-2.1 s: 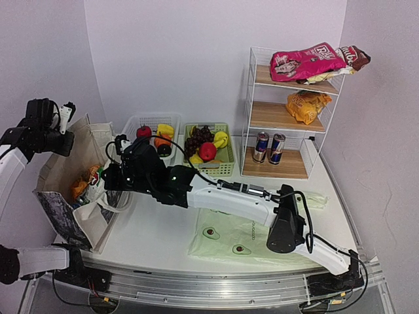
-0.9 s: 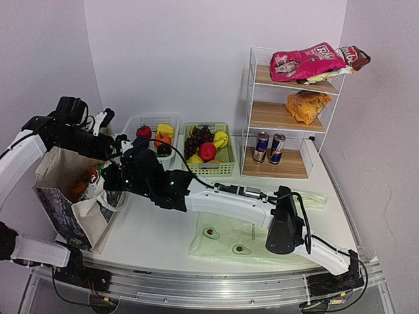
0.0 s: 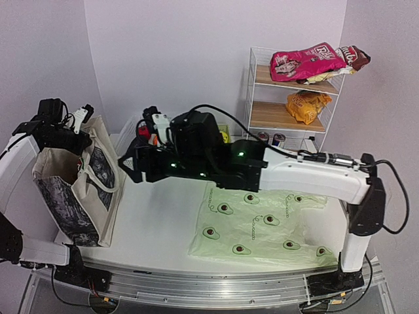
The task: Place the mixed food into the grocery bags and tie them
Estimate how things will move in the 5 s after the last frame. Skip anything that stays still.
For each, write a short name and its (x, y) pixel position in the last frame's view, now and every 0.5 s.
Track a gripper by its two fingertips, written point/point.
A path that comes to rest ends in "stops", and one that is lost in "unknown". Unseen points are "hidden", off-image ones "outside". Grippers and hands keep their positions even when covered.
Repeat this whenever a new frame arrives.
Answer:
green avocado-print plastic bag: (255, 225) (255, 225) (255, 225) (255, 225) (258, 221) (245, 203) (193, 202) (169, 206) (166, 198) (165, 192) (164, 187)
robot's left gripper: (89, 142)/(90, 143) (85, 138)/(97, 144) (82, 121)/(98, 129) (85, 120)/(100, 129) (94, 107)/(104, 113) (138, 131)/(146, 136) (152, 159)/(163, 161) (159, 173)/(166, 177) (154, 167)/(154, 167) (153, 155)/(154, 156) (153, 152)/(154, 153)
robot's right gripper: (121, 160)/(146, 155) (268, 196)/(295, 198) (301, 229)/(321, 235) (291, 228)/(306, 233) (297, 223)/(297, 223) (260, 178)/(260, 178) (170, 202)/(170, 202) (151, 195)/(151, 195) (155, 199)/(166, 181) (165, 134)/(189, 131) (146, 171)/(163, 168)

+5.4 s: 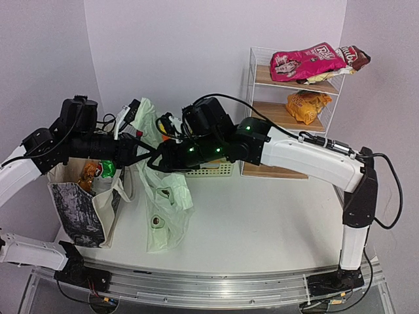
green avocado-print plastic bag: (162, 183) (162, 184) (161, 184) (163, 185) (167, 189) (166, 175) (166, 183) (178, 195) (180, 198) (189, 192) (197, 198)
robot's left gripper: (155, 152)/(155, 152) (153, 154)/(154, 155) (152, 154)/(153, 154) (152, 153)/(152, 153) (152, 151)/(153, 152) (149, 147)/(149, 147) (137, 150)/(141, 169) (157, 112)/(158, 151) (175, 134)/(172, 161) (171, 126)/(171, 127) (175, 112)/(175, 113)
robot's right gripper: (150, 164)/(160, 164) (181, 165)/(181, 165) (163, 154)/(177, 150) (142, 140)/(164, 134) (158, 135)/(158, 135) (183, 120)/(183, 120) (189, 113)/(189, 113) (174, 123)/(174, 122) (166, 127)/(166, 127) (187, 130)/(203, 126) (198, 186)/(232, 183)

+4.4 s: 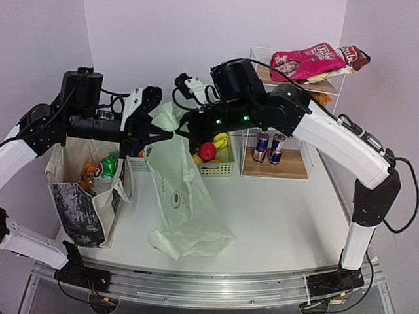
green avocado-print plastic bag: (185, 190) (200, 199) (190, 194) (203, 155) (211, 139) (202, 193) (194, 199) (186, 201) stops
robot's left gripper: (172, 134)/(172, 135) (175, 116)/(175, 116) (166, 110)/(166, 111) (165, 111)/(165, 112) (147, 127)/(147, 128) (149, 195)/(150, 200) (139, 144)/(144, 176) (174, 157)/(166, 195) (167, 179)/(163, 206) (166, 169)/(159, 202) (159, 187)/(159, 188)
robot's right gripper: (178, 129)/(182, 127) (188, 169)/(221, 167) (226, 203)/(258, 198) (244, 210)/(244, 210) (245, 149)/(245, 149) (239, 193)/(240, 193) (234, 195)/(234, 195) (225, 189)/(225, 189) (224, 188)/(224, 188) (223, 190)/(223, 190) (225, 193)/(225, 193)

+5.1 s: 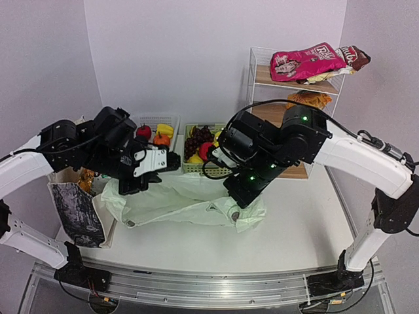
green avocado-print plastic bag: (183, 201) (180, 204) (190, 200) (195, 205) (187, 227) (185, 232) stops
green plastic basket: (208, 150) (208, 150) (208, 150) (208, 150) (208, 150) (208, 150) (207, 156) stops
bunch of purple grapes: (198, 140) (198, 140) (198, 140) (198, 140) (198, 140) (198, 140) (196, 146) (196, 148) (195, 148) (195, 148) (193, 139)
red apple: (208, 151) (208, 151) (208, 151) (208, 151) (208, 151) hidden hidden (208, 160) stops
robot's left gripper: (159, 180)/(159, 181) (158, 206)/(158, 207) (168, 208)/(168, 208) (163, 193)/(164, 193) (154, 201)/(154, 201) stops
robot's right gripper: (232, 196)/(232, 196) (225, 202)/(234, 196) (205, 154)/(215, 147) (206, 134)/(227, 130) (185, 97)/(207, 99) (197, 159)/(214, 158) (193, 168)/(207, 168) (188, 141)/(206, 144) (195, 139)/(213, 145) (200, 139)/(203, 140) (197, 126)/(198, 126)

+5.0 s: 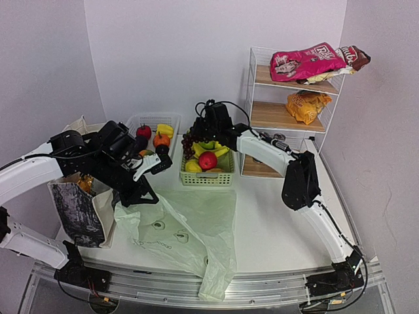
green avocado-print plastic bag: (187, 233) (188, 230) (190, 227) (192, 225) (191, 222) (190, 218) (190, 219) (187, 226) (185, 230) stops
bunch of purple grapes: (193, 139) (186, 119) (201, 142) (180, 200) (176, 216) (179, 219) (184, 226) (178, 237) (175, 241) stops
robot's left gripper: (156, 201)/(157, 201) (159, 192)/(159, 192) (164, 186)/(164, 186) (167, 183)/(168, 184) (168, 184)/(168, 184) (173, 179)/(174, 179) (169, 182)/(169, 182) (155, 198)/(155, 198) (154, 215)/(154, 215) stops
robot's right gripper: (197, 126)/(198, 126) (194, 89)/(194, 89) (210, 121)/(210, 121) (189, 175)/(189, 175) (178, 198)/(178, 197) (178, 205)/(178, 205) (184, 219)/(193, 196) (170, 176)/(190, 158) (186, 150)/(210, 144) (200, 158)/(222, 155) (195, 158)/(215, 155)

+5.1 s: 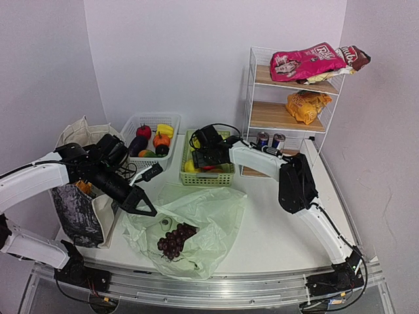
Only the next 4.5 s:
red apple: (208, 162) (210, 157) (200, 153) (169, 213) (165, 221) (168, 217) stops
robot's left gripper: (155, 214)/(155, 214) (155, 213)/(155, 213) (157, 205)/(157, 206) stops
robot's right gripper: (198, 161)/(216, 157) (200, 162)/(214, 158) (196, 131)/(212, 129) (154, 240)/(163, 219) (159, 224)/(170, 207) (159, 232)/(175, 207) (161, 196)/(178, 168) (182, 145)/(200, 135) (195, 159)/(210, 148) (201, 167)/(212, 153)

